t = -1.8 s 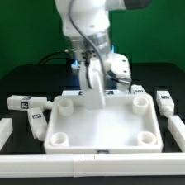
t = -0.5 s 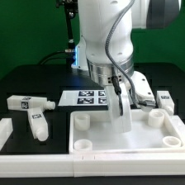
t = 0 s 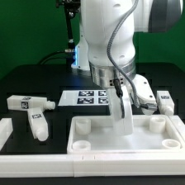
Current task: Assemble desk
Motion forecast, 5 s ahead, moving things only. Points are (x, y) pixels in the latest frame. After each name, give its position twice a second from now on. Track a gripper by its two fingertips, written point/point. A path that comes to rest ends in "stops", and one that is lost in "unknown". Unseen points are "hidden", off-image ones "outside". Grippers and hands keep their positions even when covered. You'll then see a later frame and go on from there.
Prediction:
white desk leg: (165, 103) (165, 103) (165, 103) (165, 103) (165, 103) (165, 103) (165, 103) (167, 103) (173, 98) (176, 93) (169, 96)
gripper: (118, 119)/(119, 122) (119, 105)/(125, 121) (122, 92)/(139, 106) (137, 90)/(165, 95) (145, 91)/(175, 91) (162, 102)/outside (159, 104)/outside (161, 109)/outside (172, 106)/(183, 105) (178, 97)/outside (179, 99)/(183, 95)

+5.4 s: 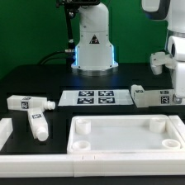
white desk leg: (166, 98) (166, 101) (167, 101) (169, 101) (167, 103) (166, 103) stops
gripper: (178, 101)/(176, 96) (181, 101)/(173, 97) (181, 102)/(170, 98) (181, 100)/(170, 98) (177, 101)/(167, 99) (180, 100)/(164, 96) (181, 92)/(161, 83) (179, 94)/(164, 85) (168, 97)/(165, 87) (165, 99)/(169, 91) (155, 97)/(177, 91)

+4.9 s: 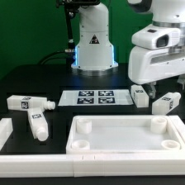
white desk leg: (166, 103) (166, 103) (166, 103) (166, 103) (166, 103) (166, 103) (166, 103) (166, 103) (168, 104) (169, 102) (165, 91)
gripper: (157, 97)/(177, 91) (156, 96)/(181, 92) (150, 97)/(177, 98) (144, 98)/(169, 100) (142, 99)/(166, 102) (145, 100)/(167, 104) (154, 100)/(175, 106) (153, 101)/(174, 107) (154, 104)/(171, 110) (158, 106)/(166, 109) (147, 83)/(156, 84)

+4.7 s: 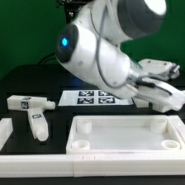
white desk leg: (169, 100) (162, 84) (155, 68) (159, 71) (166, 60) (183, 72) (174, 87) (172, 97) (172, 105) (174, 111) (176, 115)
gripper: (155, 101)/(164, 104) (146, 82)/(157, 82) (141, 55)/(153, 53) (147, 50)/(160, 47) (154, 31)/(172, 26) (175, 43)/outside (167, 55)/(183, 52) (166, 68)/(183, 65) (166, 77)/(183, 75) (167, 84)/(183, 81) (169, 87)/outside

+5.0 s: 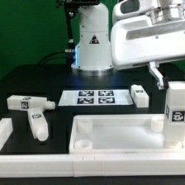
gripper: (169, 87)/outside (168, 90)/(183, 87) (157, 92)/outside (152, 97)/outside (161, 94)/outside (167, 93)/(183, 94) (174, 93)/(183, 96) (167, 94)/outside (166, 96)/outside (167, 100)/outside (171, 97)/outside

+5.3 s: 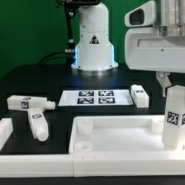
gripper: (173, 97)/outside (177, 96)/outside (173, 96)/outside (158, 99)/outside (159, 101)/outside (167, 100)/outside (171, 98)/outside (172, 98)/(181, 102) (177, 97)/(183, 104) (168, 97)/outside (156, 102)/outside

